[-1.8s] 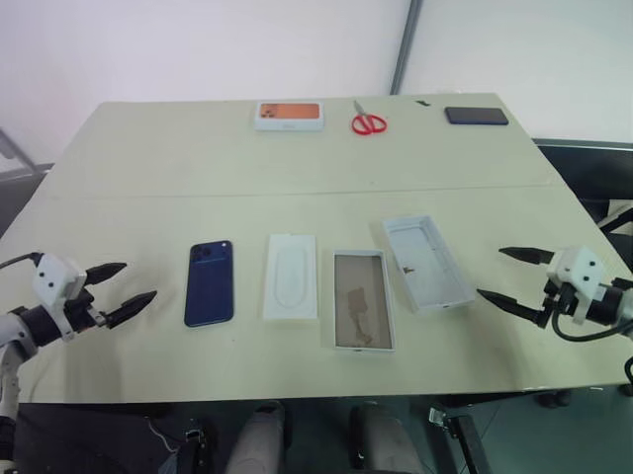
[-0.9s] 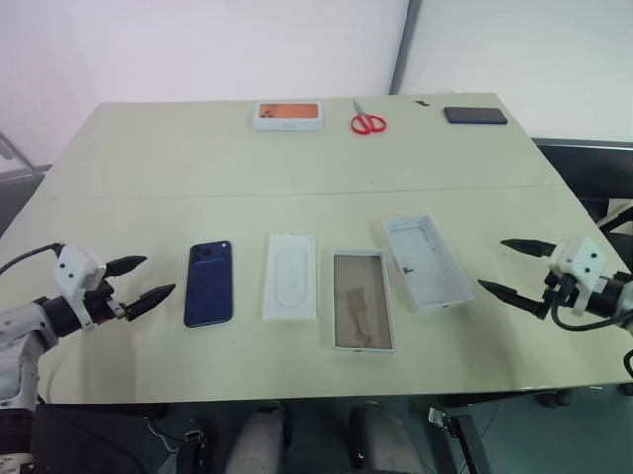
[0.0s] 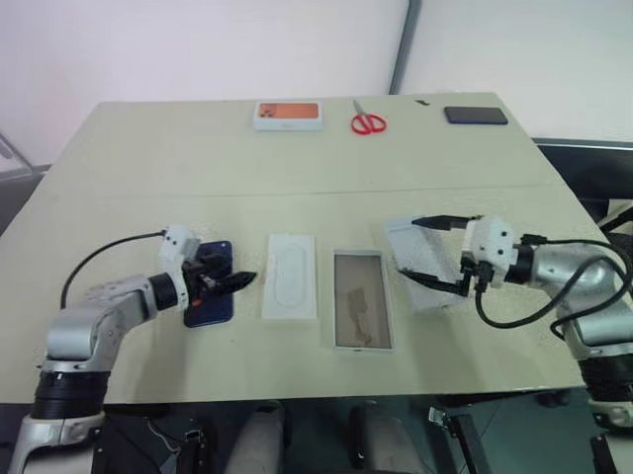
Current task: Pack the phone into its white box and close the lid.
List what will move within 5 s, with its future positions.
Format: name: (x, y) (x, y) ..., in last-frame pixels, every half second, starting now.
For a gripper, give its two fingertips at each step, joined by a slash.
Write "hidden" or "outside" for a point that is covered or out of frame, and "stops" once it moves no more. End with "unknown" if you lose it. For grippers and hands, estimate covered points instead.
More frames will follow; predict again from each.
flat white box insert: (291, 276) (293, 276) (295, 276) (297, 277) (299, 276) (303, 276) (304, 276) (314, 277) (308, 268) (304, 250) (306, 234)
white box base with brown interior: (362, 300) (362, 300) (362, 300) (362, 300) (362, 300) (362, 300) (365, 300) (369, 301) (371, 301) (372, 301) (351, 275)
left gripper: (228, 258)/(257, 274) (251, 268)/(270, 276) (274, 279)/(284, 278) (283, 282)/(289, 278) (279, 279)/(283, 275) (276, 276)/(280, 273) (282, 272)/(287, 268) (298, 278)/(302, 276) (289, 269)/(292, 266) (284, 253)/(286, 251) (285, 239)/(287, 237)
right gripper: (411, 222)/(398, 271) (401, 222)/(388, 271) (391, 222)/(379, 271) (385, 225)/(374, 273) (382, 232)/(372, 281) (380, 234)/(369, 282) (376, 232)/(366, 280) (374, 229)/(363, 277) (368, 261)/(362, 313) (364, 307)/(364, 345) (345, 313)/(346, 326)

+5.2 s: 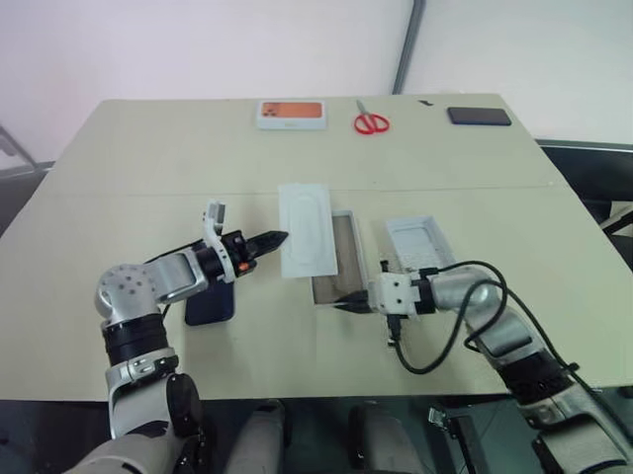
flat white box insert: (308, 230) (314, 232) (326, 246) (330, 253) (332, 257) (330, 260) stops
white box base with brown interior: (337, 259) (332, 261) (334, 261) (334, 261) (334, 261) (331, 261) stops
left gripper: (287, 235)/(289, 233) (294, 237)/(296, 235) (306, 250)/(308, 248) (297, 251)/(303, 252) (269, 239)/(281, 248) (247, 229)/(264, 246) (237, 234)/(253, 247) (227, 238)/(241, 249) (196, 245)/(214, 251) (180, 277)/(186, 273) (191, 278)/(199, 272)
right gripper: (333, 301)/(333, 306) (338, 281)/(337, 303) (364, 252)/(360, 286) (365, 239)/(360, 272) (338, 239)/(336, 255) (314, 246)/(315, 249) (312, 241)/(313, 244) (311, 237)/(312, 240) (288, 241)/(289, 244) (238, 262)/(238, 266) (236, 269)/(236, 273)

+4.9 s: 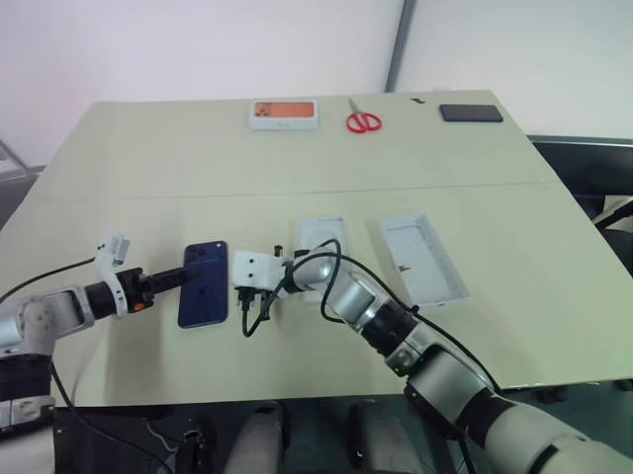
dark blue phone: (204, 283) (218, 281) (223, 279) (220, 279) (212, 284) (215, 281) (209, 268) (219, 255) (235, 251) (244, 248) (258, 252)
flat white box insert: (327, 260) (327, 260) (327, 260) (321, 261) (316, 262) (316, 262) (322, 260) (323, 260) (317, 261) (302, 262) (296, 263)
white box base with brown interior: (327, 261) (327, 261) (327, 261) (321, 262) (316, 263) (316, 263) (322, 261) (323, 261) (317, 262) (302, 263) (296, 264)
left gripper: (188, 277)/(196, 272) (205, 278)/(214, 274) (224, 277)/(233, 271) (234, 276)/(241, 271) (219, 281)/(225, 277) (216, 286)/(222, 282) (210, 274)/(214, 270) (222, 261)/(226, 257) (237, 257)/(241, 253) (246, 255)/(250, 251) (259, 259)/(263, 255)
right gripper: (234, 270)/(234, 274) (241, 268)/(241, 272) (245, 268)/(245, 272) (245, 267)/(245, 271) (244, 267)/(244, 271) (244, 267)/(244, 271) (244, 241)/(245, 244) (304, 274)/(306, 303) (310, 286)/(311, 315) (292, 290)/(290, 309) (295, 285)/(291, 317)

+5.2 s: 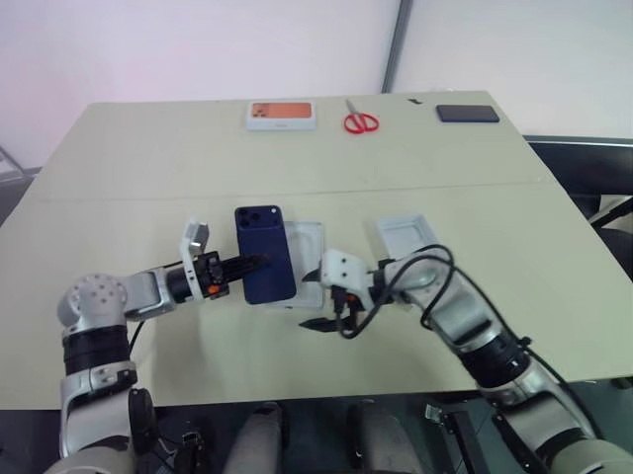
dark blue phone: (265, 255) (287, 253) (302, 259) (300, 262) (303, 262) (317, 265) (350, 268) (361, 268) stops
white box base with brown interior: (297, 265) (298, 265) (300, 264) (300, 264) (303, 264) (317, 267) (351, 270) (362, 270) stops
white box lid with blue phone picture: (419, 261) (424, 263) (424, 263) (425, 263) (426, 264) (428, 264) (438, 263) (445, 261) (452, 257) stops
left gripper: (266, 263)/(270, 259) (286, 262)/(291, 259) (284, 256)/(294, 246) (274, 249)/(279, 246) (276, 258)/(278, 260) (290, 261)/(292, 263) (321, 264)/(323, 266) (329, 261)/(331, 263) (305, 246)/(311, 253) (279, 233)/(291, 254) (267, 245)/(279, 280)
right gripper: (302, 280)/(298, 325) (346, 251)/(339, 291) (337, 250)/(328, 290) (334, 249)/(325, 282) (330, 257)/(330, 260) (344, 261)/(344, 263) (376, 260)/(376, 262) (389, 256)/(389, 259) (399, 239)/(396, 248) (422, 234)/(405, 254) (441, 246)/(413, 274)

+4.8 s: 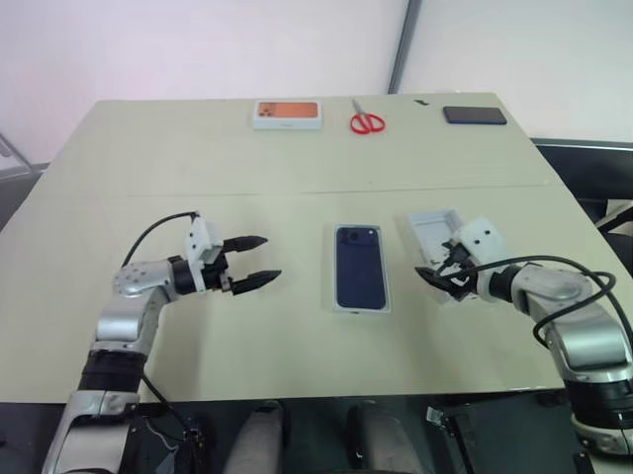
white box lid with blue phone picture: (454, 257) (454, 257) (454, 257) (449, 249) (424, 209) (373, 202) (327, 226) (336, 241) (345, 257) (352, 273) (354, 273)
left gripper: (268, 239)/(282, 272) (267, 252)/(278, 289) (275, 256)/(286, 293) (276, 257)/(287, 295) (277, 248)/(289, 285) (277, 238)/(292, 273) (282, 234)/(298, 261) (303, 237)/(313, 255) (323, 240)/(329, 249) (346, 250)/(349, 253) (307, 258)/(309, 261)
right gripper: (441, 244)/(414, 269) (439, 252)/(412, 279) (433, 266)/(412, 280) (420, 266)/(414, 270) (405, 226)/(400, 228) (364, 219)/(360, 219) (329, 240)/(324, 239) (363, 233)/(349, 236) (396, 226)/(374, 234) (421, 214)/(393, 231) (396, 241)/(395, 244)

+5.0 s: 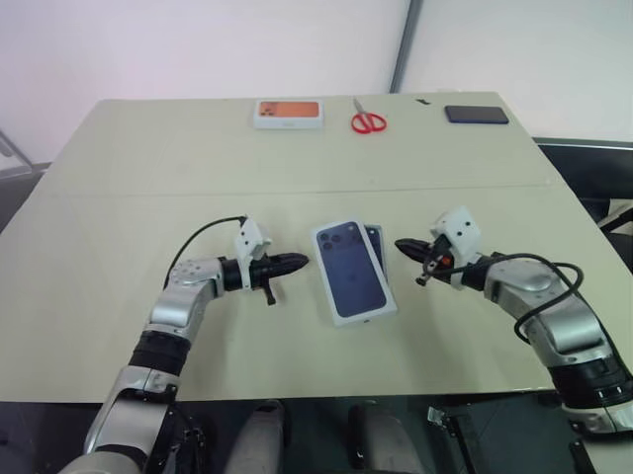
white box lid with blue phone picture: (354, 273) (356, 271) (359, 268) (362, 266) (364, 267) (362, 267) (362, 268) (364, 268) (366, 269) stops
left gripper: (307, 258)/(309, 261) (320, 261)/(322, 264) (325, 254)/(327, 256) (330, 246)/(332, 248) (326, 235)/(328, 237) (329, 222)/(331, 224) (344, 229)/(346, 232) (335, 257)/(338, 260) (334, 275)/(336, 278) stops
right gripper: (396, 241)/(395, 244) (384, 250)/(383, 253) (387, 248)/(386, 251) (390, 245)/(390, 248) (393, 227)/(392, 229) (395, 209)/(395, 212) (369, 231)/(369, 233) (383, 248)/(382, 250) (394, 263)/(393, 266) (399, 263)/(398, 266) (400, 273)/(400, 276)

